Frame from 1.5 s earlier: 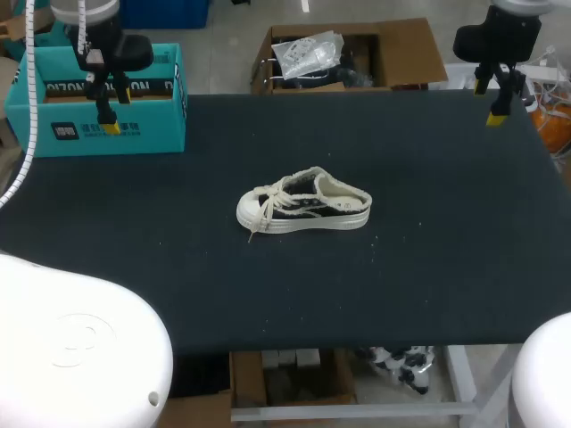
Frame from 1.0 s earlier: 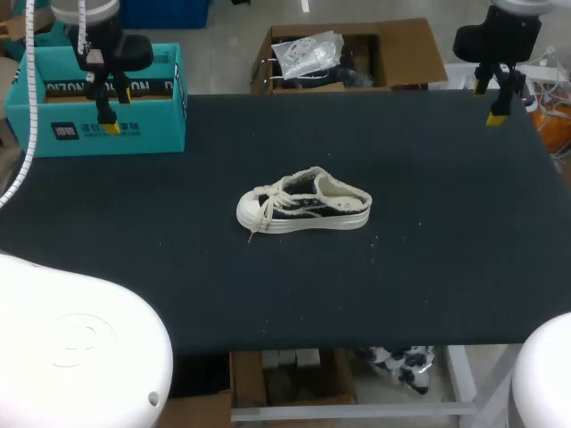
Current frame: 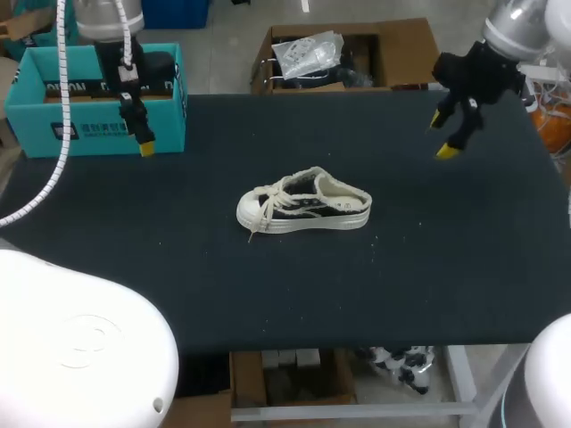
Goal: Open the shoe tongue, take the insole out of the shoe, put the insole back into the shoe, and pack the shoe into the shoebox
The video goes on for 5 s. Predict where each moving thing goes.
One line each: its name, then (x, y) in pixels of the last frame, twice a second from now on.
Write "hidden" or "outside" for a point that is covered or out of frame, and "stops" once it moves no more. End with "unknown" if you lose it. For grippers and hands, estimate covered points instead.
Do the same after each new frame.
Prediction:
robot's left gripper: (140, 135) (147, 145) (157, 145) (195, 161) (215, 170) (226, 174) (232, 175) (268, 171) (302, 171) (306, 179) (293, 167)
robot's right gripper: (443, 135) (412, 161) (409, 160) (383, 185) (368, 201) (358, 208) (352, 210) stops

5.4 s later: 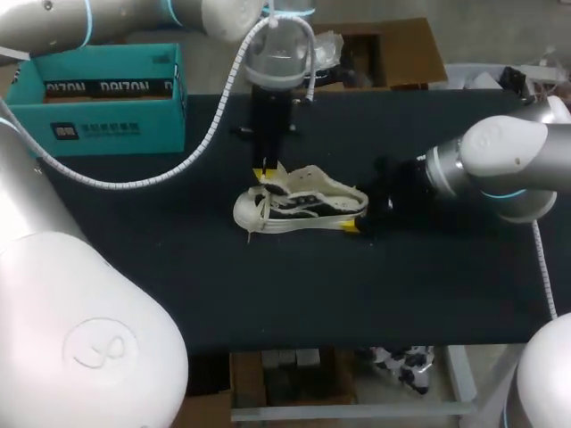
robot's left gripper: (261, 173) (249, 186) (252, 158) (272, 154) (276, 154) (295, 164) (292, 171) (305, 185) (305, 204) (304, 213) (307, 214)

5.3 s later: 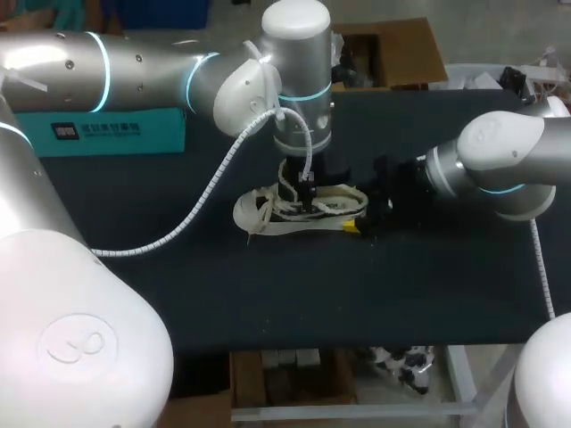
blue and white insole: (303, 209) (303, 208) (303, 206) (308, 204) (312, 199) (317, 198) (319, 202) (319, 202) (319, 202) (321, 199) (322, 195)
robot's left gripper: (308, 211) (309, 204) (307, 204) (312, 200) (315, 194) (316, 191) (328, 194) (341, 200) (351, 199) (354, 192) (349, 187)

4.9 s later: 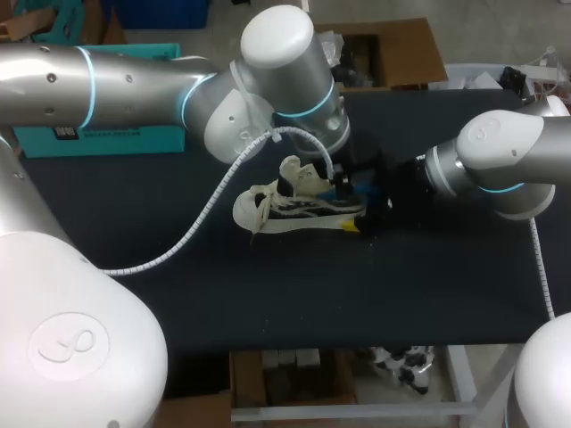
blue and white insole: (322, 195) (321, 194) (329, 184) (346, 166) (347, 143) (329, 123) (310, 103) (259, 104) (206, 114) (180, 123) (185, 122)
robot's left gripper: (349, 187) (347, 187) (345, 170) (358, 149) (356, 115) (357, 105) (305, 72) (243, 72) (180, 83) (149, 96) (140, 104)
robot's right gripper: (349, 209) (349, 209) (351, 206) (369, 206) (394, 192) (410, 176) (397, 149) (367, 145) (335, 156) (319, 162) (313, 170)

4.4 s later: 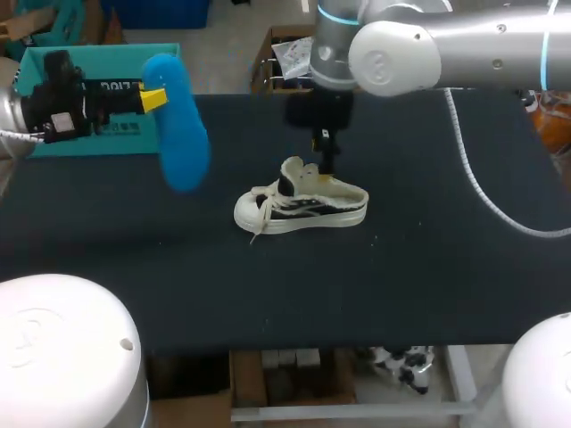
black and white canvas shoe: (301, 200) (302, 196) (303, 193) (304, 191) (302, 196) (302, 203) (310, 208) (315, 210) stops
blue and white insole: (178, 123) (184, 122) (189, 121) (201, 114) (240, 87) (259, 76) (259, 78) (259, 97) (261, 127) (266, 148) (273, 153)
robot's left gripper: (155, 93) (140, 104) (148, 102) (182, 82) (226, 55) (243, 44) (237, 47) (237, 57) (241, 86) (247, 115) (254, 117)
robot's right gripper: (321, 160) (314, 169) (312, 172) (322, 164) (319, 168) (319, 189) (330, 192) (347, 186) (351, 184) (374, 192) (379, 188)

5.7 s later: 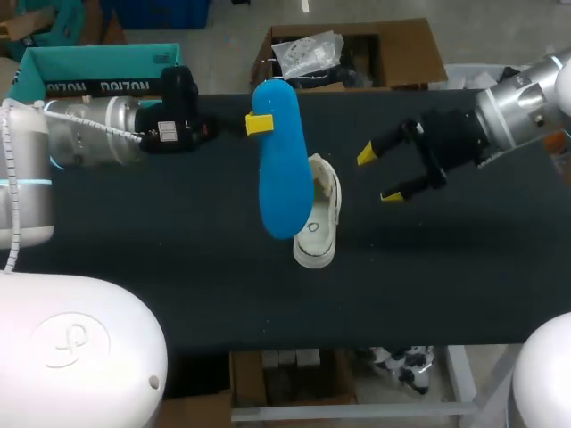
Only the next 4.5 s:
blue and white insole: (284, 160) (284, 160) (284, 160) (284, 160) (284, 160) (298, 158) (317, 166) (325, 175) (330, 184) (334, 193)
robot's left gripper: (263, 119) (263, 119) (263, 119) (263, 119) (263, 119) (279, 128) (295, 145) (310, 152) (313, 162) (284, 157)
robot's right gripper: (378, 179) (377, 181) (385, 189) (382, 182) (370, 199) (362, 204) (344, 197) (345, 207) (348, 206) (349, 217)

